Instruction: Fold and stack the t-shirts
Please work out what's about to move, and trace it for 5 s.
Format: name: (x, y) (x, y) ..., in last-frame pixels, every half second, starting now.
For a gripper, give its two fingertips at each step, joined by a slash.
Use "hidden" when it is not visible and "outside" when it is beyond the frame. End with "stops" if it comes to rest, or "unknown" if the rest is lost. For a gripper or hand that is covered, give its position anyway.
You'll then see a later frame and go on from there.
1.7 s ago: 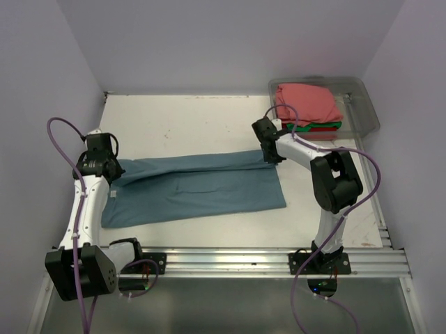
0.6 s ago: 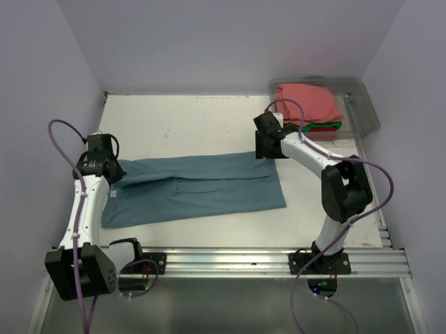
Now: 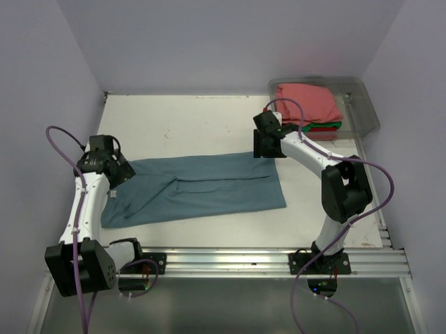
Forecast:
blue-grey t-shirt: (192, 189) (192, 189) (194, 185) (196, 179) (197, 175) (198, 174) (200, 174) stops
robot's left gripper: (108, 190)/(128, 177) (139, 177)/(139, 177) (145, 183)/(145, 183) (150, 155)/(150, 155) (172, 129)/(172, 129) (194, 120)/(196, 119) (164, 72)/(180, 67) (139, 139)/(161, 130) (141, 160)/(162, 152) (149, 164)/(167, 157) (175, 165)/(186, 162)
robot's right gripper: (260, 155)/(276, 155) (252, 162)/(252, 162) (248, 174)/(248, 174) (244, 184)/(244, 184) (227, 217)/(227, 217) (218, 224)/(218, 224) (184, 158)/(203, 149) (197, 125)/(213, 122) (195, 123)/(203, 124) (211, 138)/(211, 138) (220, 149)/(220, 149)

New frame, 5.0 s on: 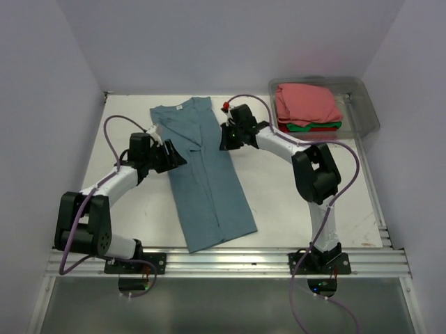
blue-grey t-shirt: (202, 175) (202, 175) (212, 179) (217, 189) stops
robot's left gripper: (176, 165)/(186, 162) (186, 175)/(191, 174) (193, 183)/(194, 183) (203, 202)/(204, 202) (191, 187)/(198, 187) (211, 137)/(219, 137) (218, 139)/(222, 139) (218, 142)/(222, 143) (219, 143)/(219, 143) (203, 147)/(203, 147) (194, 167)/(194, 167)
robot's right gripper: (220, 149)/(220, 149) (224, 174)/(224, 174) (233, 182)/(233, 182) (236, 196)/(236, 196) (239, 196)/(241, 196) (230, 164)/(247, 159) (250, 165)/(268, 161) (251, 168)/(269, 164) (251, 169)/(268, 166) (250, 171)/(266, 168) (249, 172)/(266, 168)

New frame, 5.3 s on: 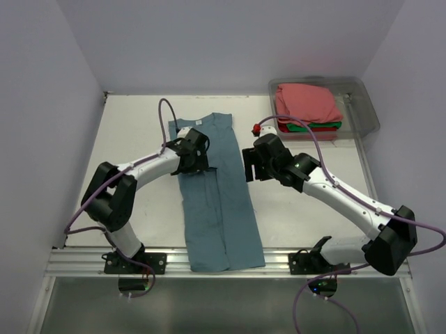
blue-grey t-shirt: (216, 193) (216, 193) (217, 193) (215, 187) (211, 176) stops
robot's left gripper: (179, 171)/(201, 167) (186, 138)/(186, 138) (184, 140)/(184, 140) (187, 136)/(187, 136) (194, 118)/(194, 118) (166, 98)/(183, 92) (160, 186)/(179, 179) (162, 218)/(183, 212) (163, 229)/(185, 221) (165, 236)/(185, 227) (165, 240)/(185, 231)
robot's right gripper: (246, 173)/(265, 168) (241, 142)/(241, 142) (227, 134)/(227, 134) (228, 129)/(228, 129) (239, 118)/(239, 118) (236, 95)/(245, 95) (231, 188)/(249, 185) (238, 203)/(255, 203) (235, 211)/(252, 213) (234, 217)/(249, 219) (235, 220)/(248, 223)

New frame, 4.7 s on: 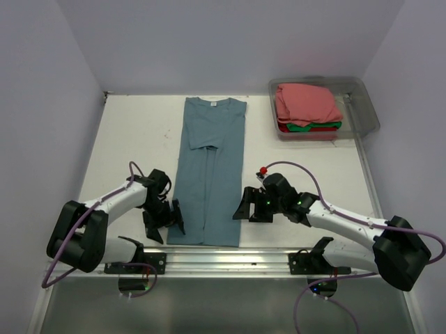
blue-grey t-shirt: (210, 173) (210, 173) (210, 173) (210, 173) (210, 171) (211, 167) (211, 159) (211, 153) (211, 149) (211, 145) (212, 141)
robot's left gripper: (164, 242)/(184, 233) (167, 242)/(185, 234) (172, 243)/(182, 238) (172, 242)/(182, 237) (178, 238)/(179, 237) (182, 229)/(183, 229) (186, 207)/(187, 206) (189, 188)/(190, 188) (190, 173)/(191, 173) (187, 164)/(187, 164) (189, 142)/(195, 139)
robot's right gripper: (233, 217)/(248, 220) (237, 225)/(249, 228) (239, 230)/(245, 231) (230, 244)/(236, 245) (234, 240)/(234, 240) (234, 227)/(234, 227) (234, 214)/(234, 214) (237, 186)/(237, 186) (237, 173)/(237, 173) (237, 164)/(237, 164) (228, 142)/(240, 141)

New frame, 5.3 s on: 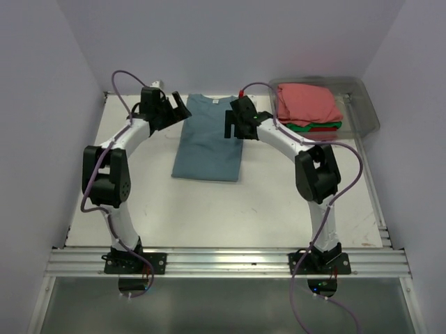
blue-grey t-shirt: (211, 139) (211, 139) (211, 140) (210, 146) (209, 159) (211, 168) (212, 168) (212, 168) (209, 167) (202, 166) (202, 166)
robot's left gripper: (173, 123)/(191, 115) (181, 147)/(194, 141) (193, 163)/(200, 160) (194, 174)/(197, 172) (199, 202)/(201, 201) (193, 186)/(195, 186) (213, 164)/(213, 164) (209, 165)/(209, 165) (194, 174)/(194, 174) (181, 169)/(181, 169) (184, 168)/(184, 168)
robot's right gripper: (230, 135)/(252, 135) (241, 149)/(241, 149) (224, 169)/(224, 169) (227, 174)/(227, 174) (241, 191)/(241, 191) (244, 191)/(244, 191) (227, 154)/(227, 154) (232, 155)/(232, 155) (234, 157)/(234, 157) (235, 160)/(235, 160) (236, 162)/(236, 162)

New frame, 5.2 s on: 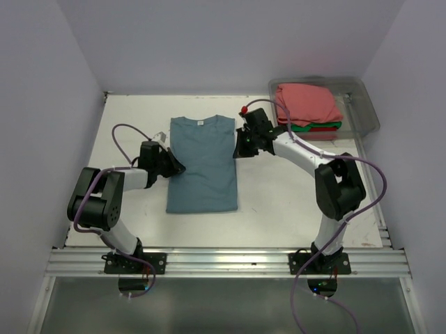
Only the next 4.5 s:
robot's left gripper: (184, 168)/(184, 168) (185, 168)/(185, 168) (177, 167)/(177, 167) (172, 165)/(172, 165) (164, 134)/(170, 131) (168, 121)/(174, 118) (165, 142)/(170, 139) (160, 185)/(171, 179) (161, 214)/(174, 207) (162, 214)/(175, 207)
robot's right gripper: (234, 156)/(234, 156) (230, 164)/(230, 164) (232, 163)/(232, 163) (232, 163)/(232, 163) (223, 152)/(239, 152) (231, 109)/(248, 110) (243, 146)/(255, 148) (239, 185)/(252, 185) (236, 197)/(250, 198) (229, 206)/(241, 207)

